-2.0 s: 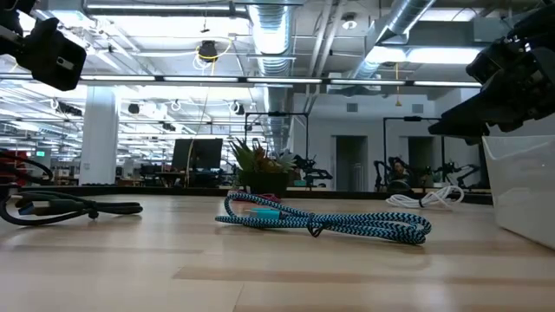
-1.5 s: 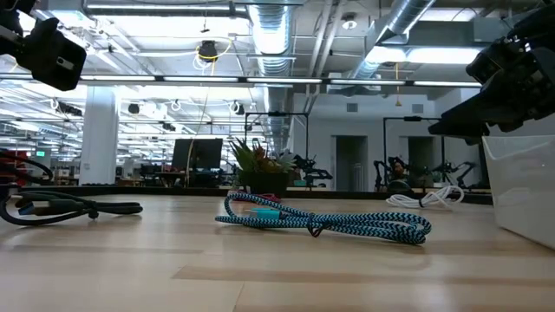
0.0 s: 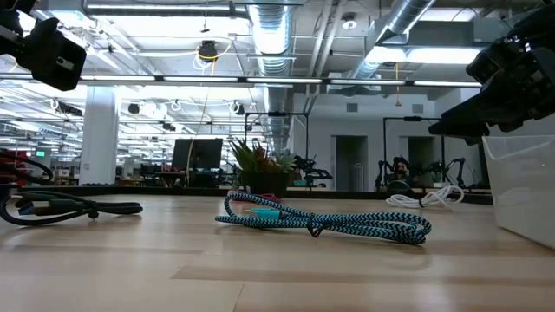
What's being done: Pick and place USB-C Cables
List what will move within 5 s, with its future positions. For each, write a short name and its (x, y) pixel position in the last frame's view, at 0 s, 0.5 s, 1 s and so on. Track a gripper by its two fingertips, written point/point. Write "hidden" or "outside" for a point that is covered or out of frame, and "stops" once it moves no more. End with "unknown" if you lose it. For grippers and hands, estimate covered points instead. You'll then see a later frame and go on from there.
robot's left gripper: (48, 19)/outside (48, 19)/outside (48, 19)/outside (53, 16)/outside (122, 23)/outside (126, 39)/(113, 4) (126, 40)/(115, 9) (127, 60)/(124, 27) (126, 65)/(122, 29) (123, 22)/outside outside
robot's right gripper: (442, 140)/(430, 151) (443, 141)/(431, 151) (442, 141)/(431, 151) (442, 141)/(431, 151) (439, 140)/(428, 150) (438, 141)/(427, 150) (428, 106)/(424, 132) (417, 103)/(420, 132) (437, 28)/(424, 62) outside (428, 39)/(425, 63)

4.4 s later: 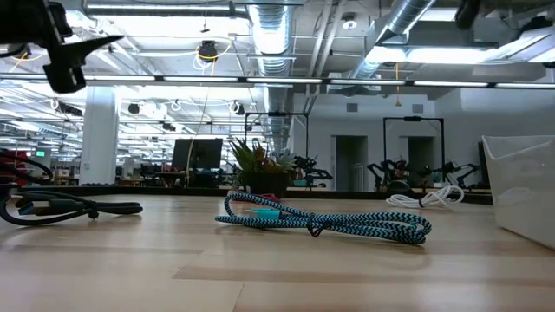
pink coiled cable: (256, 198) (256, 198) (256, 198) (256, 198) (256, 198) (254, 198) (250, 197) (246, 182) (244, 146) (241, 109) hidden
robot's left gripper: (123, 31)/outside outside (238, 26)/(238, 17) (265, 117)/(254, 117) (267, 180)/(250, 183) (274, 199)/(256, 205) (260, 213)/(252, 214) (261, 209)/(261, 209) (274, 155)/(274, 155) (277, 128)/(277, 128) outside
robot's right gripper: outside (426, 12)/(421, 39) (442, 102)/(443, 118) (442, 113)/(443, 127) (442, 113)/(443, 127) (442, 113)/(444, 127) (441, 112)/(444, 127) (428, 98)/(431, 116) (413, 78)/(416, 101) (421, 70)/(423, 96) outside

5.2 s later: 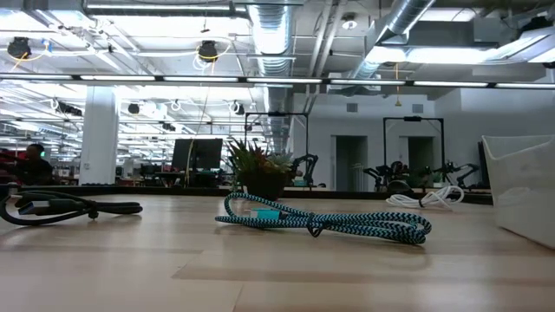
pink coiled cable: hidden (361, 7) (501, 29) (543, 90) hidden (538, 68) hidden hidden hidden hidden hidden
white plastic container: (526, 189) (526, 189) (526, 189) (526, 189) (526, 189) (525, 179) (516, 172) (504, 172) stops
robot's left gripper: outside outside outside outside outside outside outside outside (553, 178)/outside outside outside
robot's right gripper: outside outside/(486, 5) outside/(478, 15) outside/(478, 16) outside/(478, 16) outside/(478, 16) outside/(479, 17) outside/(479, 17) outside/(479, 18) outside/(482, 18) (474, 18)/(465, 47)

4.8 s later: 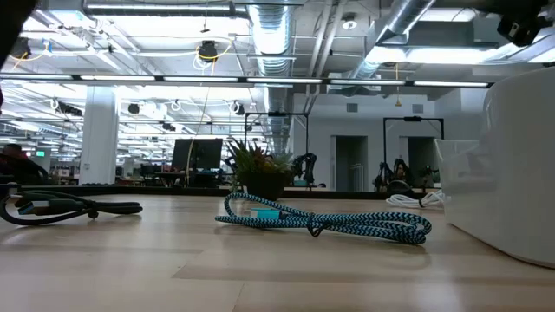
white coiled cable: (426, 198) (426, 198) (426, 198) (426, 198) (426, 198) (424, 199) (423, 199) (425, 200) (423, 199) (429, 145) (481, 58)
robot's left gripper: outside outside outside outside (145, 14)/outside (146, 28)/outside (150, 24)/outside (161, 29)/outside (165, 32)/outside (170, 38)/outside (170, 38)/outside
robot's right gripper: outside/(482, 23) (440, 81)/(448, 93) (423, 141)/(434, 144) (418, 188)/(425, 185) (421, 215)/(428, 209) (422, 224)/(429, 219) (412, 193)/(422, 192) (425, 231)/(432, 225) (423, 228)/(424, 228) (409, 171)/(409, 171) (435, 33)/(435, 33)

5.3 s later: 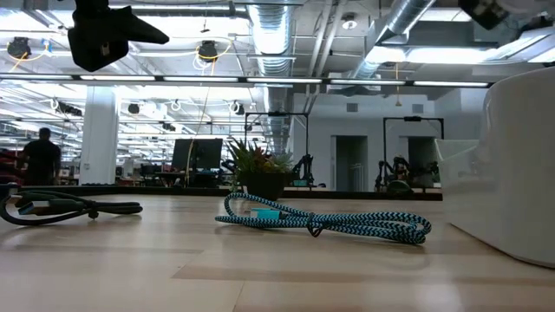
white coiled cable: (519, 3) (526, 36) (531, 64) hidden hidden hidden hidden hidden hidden hidden hidden
white plastic container: (503, 172) (503, 172) (503, 172) (504, 172) (510, 172) stops
robot's left gripper: (169, 37)/outside (172, 38)/outside (171, 38)/outside (169, 43)/(171, 4) (167, 48)/(169, 10) (167, 49)/(169, 11) (167, 49)/(169, 11) (167, 49)/(169, 11) (165, 52)/(167, 16) (165, 53)/(167, 17) (153, 51)/(153, 9)

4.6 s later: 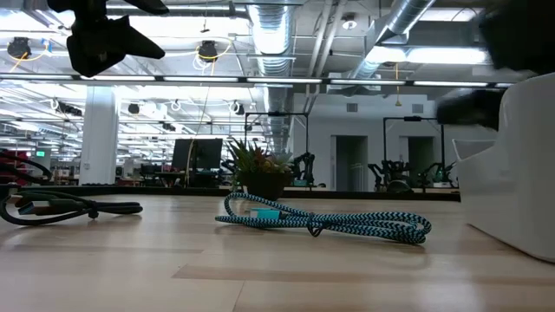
black coiled cable: (69, 208) (69, 208) (69, 208) (77, 187) (86, 166) (94, 146) hidden hidden (527, 59) (529, 66) (530, 75)
robot's left gripper: (165, 53)/(167, 16) (145, 56)/(145, 14) (82, 143)/(103, 118) (68, 220)/(92, 214) (72, 223)/(73, 223) (137, 166)/(138, 166) (313, 27)/(314, 25) outside (522, 44)/(525, 42) outside outside

